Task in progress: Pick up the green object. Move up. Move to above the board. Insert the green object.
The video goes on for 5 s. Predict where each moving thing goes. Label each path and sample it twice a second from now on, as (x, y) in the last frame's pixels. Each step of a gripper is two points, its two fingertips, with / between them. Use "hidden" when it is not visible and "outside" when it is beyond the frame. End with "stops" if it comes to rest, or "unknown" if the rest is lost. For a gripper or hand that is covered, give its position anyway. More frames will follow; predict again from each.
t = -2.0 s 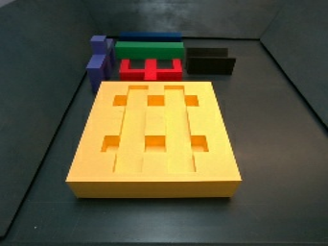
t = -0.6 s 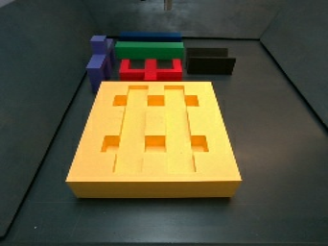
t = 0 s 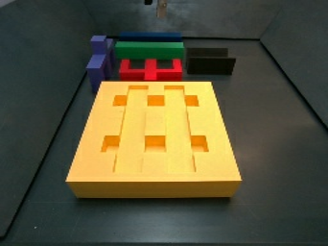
green rectangular bar: (150, 50) (150, 50) (150, 50) (150, 50) (149, 50) (149, 50) (147, 50) (147, 49) (148, 47) (148, 33) hidden
robot gripper: (162, 17)/(159, 15) (158, 34)/(157, 30) (156, 43)/(155, 36) (153, 51)/(153, 44) (152, 54)/(152, 47) (151, 54)/(151, 49) (149, 53)/(149, 48) (148, 52)/(148, 47) (151, 50)/(151, 45) (151, 36)/(151, 32) outside

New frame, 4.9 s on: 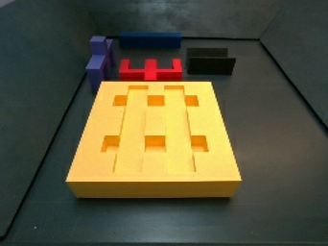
green rectangular bar: hidden hidden hidden hidden hidden hidden hidden (138, 36) (136, 68) (134, 97) (132, 106)
robot gripper: outside outside outside outside outside outside outside (122, 34)/(157, 34) (122, 65)/(153, 65) (121, 93)/(150, 93) (118, 103)/(147, 103)

